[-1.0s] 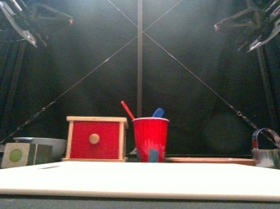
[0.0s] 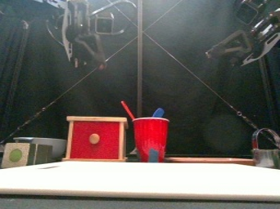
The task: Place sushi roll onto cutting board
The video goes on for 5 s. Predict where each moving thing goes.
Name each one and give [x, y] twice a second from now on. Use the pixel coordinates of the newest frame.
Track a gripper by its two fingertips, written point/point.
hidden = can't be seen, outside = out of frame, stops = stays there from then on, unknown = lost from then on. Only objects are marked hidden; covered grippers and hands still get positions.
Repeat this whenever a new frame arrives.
toy sushi roll with green centre: [27, 155] [27, 155] [27, 155] [27, 155] [27, 155] [27, 153] [29, 145] [68, 120] [117, 118] [157, 140] [175, 155]
left gripper: [84, 75]/[102, 67] [57, 101]/[72, 101] [11, 117]/[45, 113] [6, 136]/[45, 135] [12, 149]/[53, 148] [11, 157]/[49, 157] [15, 151]/[47, 150] [58, 127]/[86, 125] [108, 124]/[135, 120] [139, 136]/[170, 131] [149, 130]/[183, 123]
right gripper: [207, 55]/[230, 66] [210, 63]/[232, 72] [213, 69]/[231, 75] [217, 76]/[223, 79] [219, 80]/[222, 83] [221, 83]/[224, 86] [222, 84]/[225, 87] [222, 83]/[225, 85] [224, 84]/[227, 86] [227, 87]/[230, 89] [231, 91]/[234, 93]

